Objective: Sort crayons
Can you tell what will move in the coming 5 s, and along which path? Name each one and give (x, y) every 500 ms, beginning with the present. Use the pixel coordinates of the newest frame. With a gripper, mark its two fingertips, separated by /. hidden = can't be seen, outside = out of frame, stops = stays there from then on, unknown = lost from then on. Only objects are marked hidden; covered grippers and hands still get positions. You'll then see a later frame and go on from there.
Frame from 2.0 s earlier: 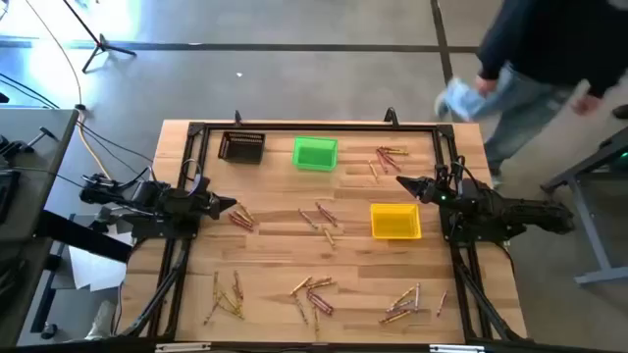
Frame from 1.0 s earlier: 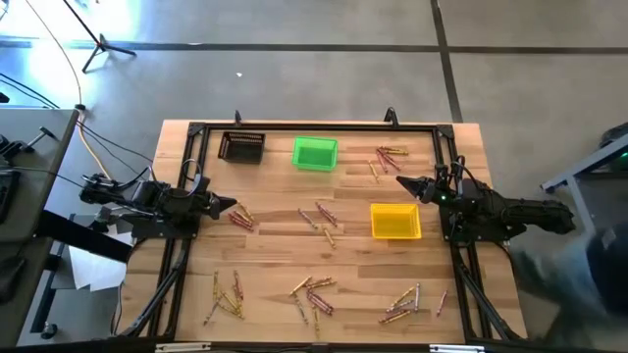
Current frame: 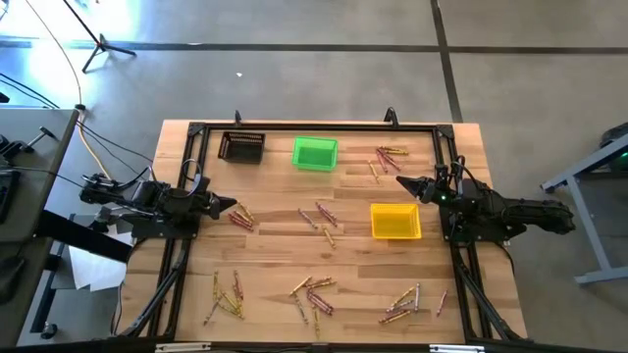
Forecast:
robot's left gripper: (235, 201)/(236, 202) (235, 200)/(236, 201) (235, 201)/(236, 202) (233, 191)/(235, 193) (235, 175)/(235, 177) (239, 157)/(240, 160) (279, 160)/(281, 162) (299, 209)/(301, 211) (302, 219)/(302, 222) (301, 213)/(300, 216) (308, 212)/(307, 214)
robot's right gripper: (397, 178)/(397, 177) (397, 178)/(397, 177) (397, 178)/(397, 177) (397, 178)/(397, 177) (397, 178)/(397, 177) (397, 177)/(397, 177) (398, 175)/(398, 176) (402, 167)/(401, 168) (408, 178)/(409, 177) (422, 187)/(425, 186) (418, 192)/(421, 191)

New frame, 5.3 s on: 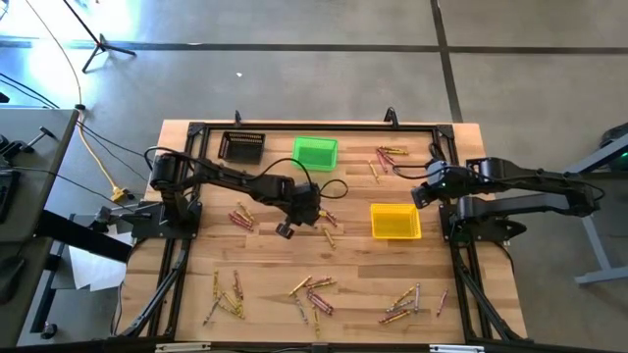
silver-grey crayon: (308, 219) hidden hidden hidden hidden hidden hidden hidden (243, 148) stops
robot's left gripper: (309, 218)/(307, 220) (309, 220)/(307, 223) (308, 220)/(308, 220) (296, 174)/(296, 174) (249, 140)/(249, 140) (240, 143)/(240, 143) (247, 150)/(251, 153) (244, 204)/(243, 208) (248, 210)/(247, 213) stops
robot's right gripper: (417, 193)/(420, 191) (417, 192)/(420, 191) (416, 192)/(420, 191) (407, 186)/(411, 185) (400, 185)/(403, 184) (396, 188)/(400, 187) (396, 188)/(400, 187) (399, 192)/(402, 190) stops

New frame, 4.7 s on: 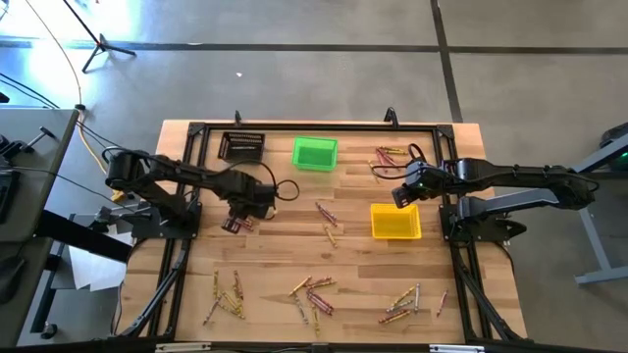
robot's left gripper: (246, 210)/(244, 212) (248, 212)/(246, 215) (247, 214)/(246, 216) (266, 208)/(266, 208) (324, 149)/(324, 149) (321, 138)/(322, 139) (327, 145)/(330, 150) (311, 201)/(310, 207) (254, 234)/(253, 240) (249, 229)/(248, 233) (251, 231)/(249, 234)

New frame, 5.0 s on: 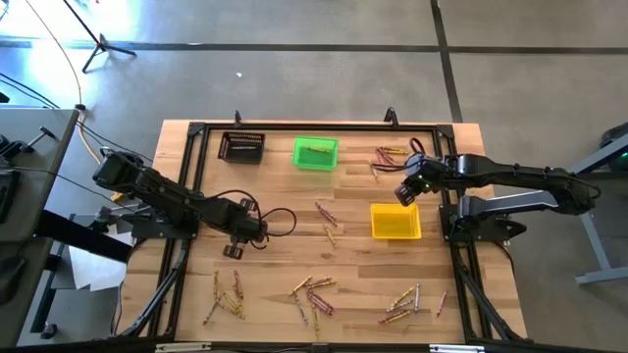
robot's left gripper: (251, 231)/(249, 234) (253, 229)/(252, 232) (251, 230)/(250, 234) (261, 235)/(261, 235) (296, 220)/(296, 220) (330, 169)/(330, 169) (381, 188)/(381, 188) (396, 201)/(396, 201) (395, 201)/(396, 205) (385, 196)/(386, 202) (309, 176)/(310, 183)
robot's right gripper: (403, 184)/(407, 181) (403, 184)/(406, 182) (403, 184)/(406, 182) (403, 184)/(406, 182) (403, 184)/(406, 182) (403, 167)/(406, 166) (411, 170)/(413, 168) (414, 175)/(416, 173) (414, 175)/(417, 173) (410, 186)/(412, 184) (374, 199)/(377, 197)

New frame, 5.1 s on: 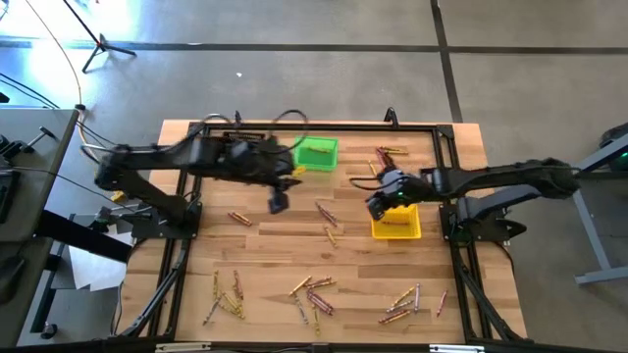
purple-grey crayon: (326, 211) (326, 211) (326, 211) hidden hidden hidden hidden hidden (278, 157) (263, 132) (258, 125)
robot's left gripper: (297, 174)/(299, 181) (253, 177)/(254, 184) (227, 176)/(228, 183) (217, 172)/(218, 179) stops
robot's right gripper: (364, 203)/(367, 200) (342, 215)/(345, 213) (330, 212)/(333, 210) (329, 214)/(332, 212) (326, 215)/(330, 212) (325, 212)/(329, 209) (327, 213)/(330, 211) (320, 208)/(321, 208) (276, 148)/(277, 148) (263, 140)/(264, 140) (259, 132)/(259, 132)

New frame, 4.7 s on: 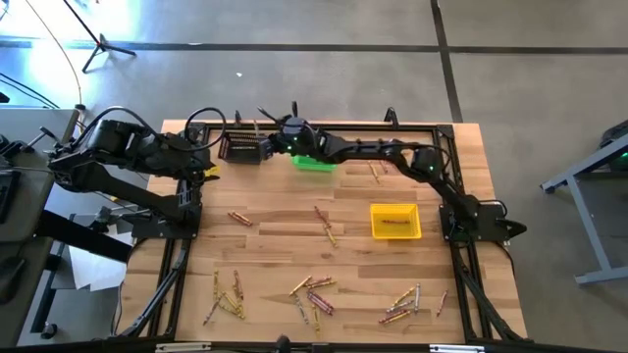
purple-grey crayon: (257, 130) (259, 122) (248, 120) (246, 128) (246, 134) (246, 149) (247, 152) (247, 152) (247, 152) hidden hidden
robot's left gripper: (218, 169)/(219, 176) (219, 169)/(219, 176) (222, 168)/(222, 175) (225, 167)/(226, 175) (225, 167)/(226, 175) (225, 167)/(226, 175) (225, 167)/(225, 174) (225, 164)/(225, 171) (225, 163)/(225, 171) (232, 149)/(234, 157) (255, 143)/(257, 151)
robot's right gripper: (259, 137)/(259, 137) (259, 129)/(260, 129) (250, 129)/(251, 129) (249, 133)/(249, 133) (251, 141)/(252, 140) (251, 147)/(255, 144) (285, 157)/(288, 154) (316, 152)/(319, 148) (345, 153)/(348, 149) (361, 166)/(365, 164) (382, 172)/(387, 170)

